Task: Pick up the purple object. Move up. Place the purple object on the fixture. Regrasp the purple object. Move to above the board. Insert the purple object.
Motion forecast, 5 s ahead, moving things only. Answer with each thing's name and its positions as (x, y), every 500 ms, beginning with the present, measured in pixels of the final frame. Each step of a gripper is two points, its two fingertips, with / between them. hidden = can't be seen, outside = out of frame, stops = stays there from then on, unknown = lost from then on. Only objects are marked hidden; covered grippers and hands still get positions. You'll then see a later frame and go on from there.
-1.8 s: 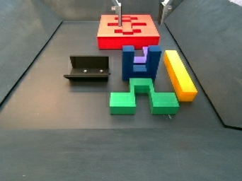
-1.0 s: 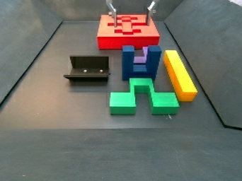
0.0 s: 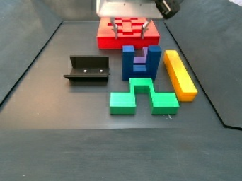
purple U-shaped block: (139, 55) (139, 55) (139, 55) (139, 55) (138, 55) (138, 54) (138, 53) (139, 52) (138, 42) (129, 29) (120, 16)
gripper: (116, 37)/(140, 37) (108, 43)/(131, 44) (112, 47)/(134, 47) (113, 52)/(135, 51) (120, 52)/(130, 52) (119, 52)/(129, 52) (120, 51)/(130, 51) (120, 51)/(130, 50) (121, 39)/(131, 39) (115, 32)/(126, 33) (99, 13)/(111, 14)

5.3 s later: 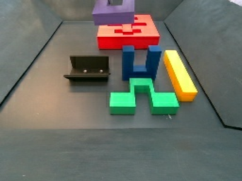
purple U-shaped block: (114, 9) (105, 11) (95, 23) (92, 29) (88, 36) (84, 43) (85, 49) (86, 54) (87, 58) stops
gripper: (96, 3)/(109, 2) (88, 2)/(101, 1) (76, 7)/(90, 8) (71, 13)/(86, 15) (71, 21)/(86, 21) (64, 28)/(78, 29) (69, 39)/(82, 39) (67, 41)/(80, 42) (68, 44)/(80, 45) (60, 44)/(88, 45) (58, 41)/(87, 43)

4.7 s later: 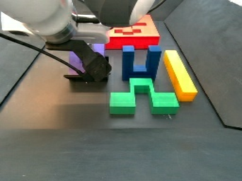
gripper: (60, 43)/(88, 45) (59, 42)/(87, 43) (61, 37)/(89, 41) (59, 24)/(89, 34) (54, 21)/(85, 28) (45, 23)/(78, 29) (55, 28)/(83, 29) (55, 34)/(83, 34) (59, 42)/(86, 42) (62, 49)/(90, 48) (64, 52)/(91, 50)

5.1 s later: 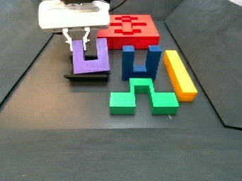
purple U-shaped block: (91, 56) (90, 56) (90, 56) (86, 37) (81, 18) hidden hidden hidden hidden hidden hidden
gripper: (69, 52)/(87, 51) (72, 51)/(84, 51) (71, 51)/(83, 51) (70, 51)/(82, 51) (59, 16)/(74, 15) outside outside outside outside outside outside

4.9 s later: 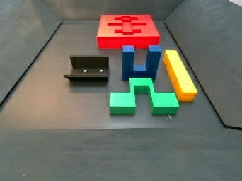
purple U-shaped block: hidden (135, 0) (129, 0) (126, 0) (125, 3) (125, 5) (126, 6) (127, 8) (127, 9) (127, 11) (127, 15)
gripper: outside outside outside outside outside outside outside outside (114, 0)/(122, 1) (114, 3)/(122, 4) (114, 11)/(122, 11)

